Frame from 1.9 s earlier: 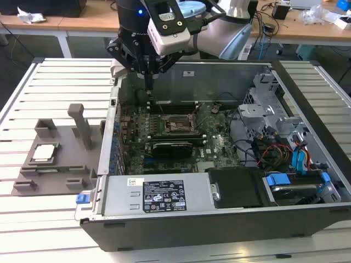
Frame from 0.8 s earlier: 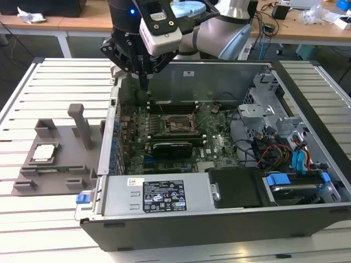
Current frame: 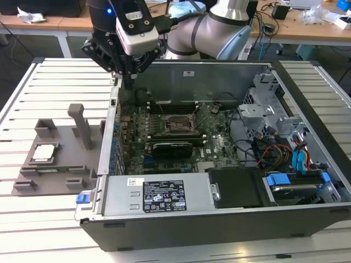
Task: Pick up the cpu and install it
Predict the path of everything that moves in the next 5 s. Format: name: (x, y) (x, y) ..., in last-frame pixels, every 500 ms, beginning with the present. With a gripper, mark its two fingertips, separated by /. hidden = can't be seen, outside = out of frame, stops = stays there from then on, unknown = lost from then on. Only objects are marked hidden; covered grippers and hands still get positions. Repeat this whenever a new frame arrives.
gripper: (129, 89)/(128, 89) (123, 89)/(123, 89) (119, 89)/(119, 89) (115, 89)/(114, 89) (109, 89)/(108, 89) (105, 89)/(105, 89) (102, 89)/(102, 89) (99, 89)/(99, 89) (97, 89)/(96, 89) (93, 89)/(93, 89) (88, 89)/(88, 89)

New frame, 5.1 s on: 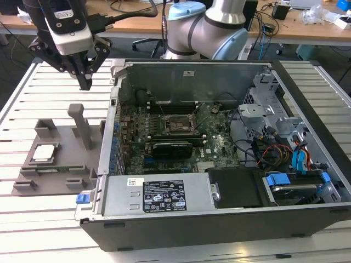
gripper: (87, 89)/(87, 89) (80, 89)/(80, 89) (76, 89)/(75, 89) (71, 89)/(70, 89) (66, 89)/(66, 89) (63, 89)/(63, 89) (60, 89)/(59, 89) (57, 89)/(56, 89) (54, 89)/(54, 89) (51, 89)/(51, 89) (49, 89)/(49, 89)

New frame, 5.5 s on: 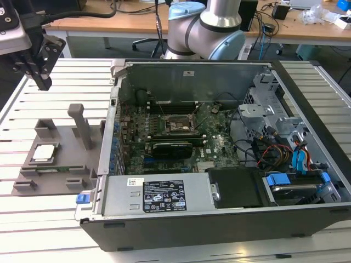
gripper: (47, 89)/(47, 89) (44, 89)/(43, 89) (41, 89)/(41, 89) (38, 89)/(38, 89) (37, 89)/(37, 89) (37, 89)/(36, 89) (36, 89)/(36, 89) (36, 89)/(36, 89) (35, 89)/(35, 89) (32, 89)/(31, 89) (29, 89)/(29, 89)

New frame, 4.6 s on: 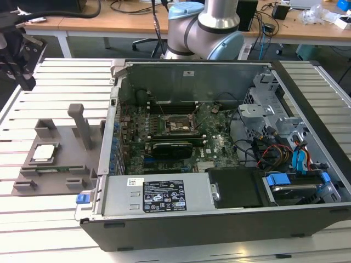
gripper: (31, 89)/(31, 89) (28, 89)/(28, 89) (25, 89)/(25, 89) (22, 89)/(22, 89) (19, 89)/(19, 89) (16, 89)/(15, 89) (12, 89)/(12, 89) (10, 89)/(9, 89) (7, 89)/(7, 89) (3, 89)/(2, 89) (1, 89)/(1, 89)

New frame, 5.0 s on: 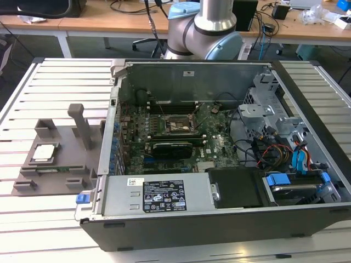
gripper: (1, 89)/(1, 89) (1, 89)/(1, 89) (1, 89)/(1, 89) (4, 89)/outside (16, 88)/outside (17, 87)/outside (18, 89)/outside (19, 90)/outside (20, 91)/outside (21, 93)/outside (21, 94)/outside

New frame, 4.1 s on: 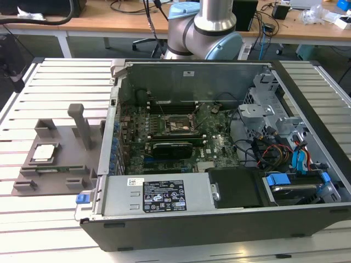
gripper: (20, 92)/outside (21, 93)/outside (22, 94)/outside (22, 95)/outside (23, 96)/outside (24, 99)/outside (26, 101)/outside (28, 105)/outside stops

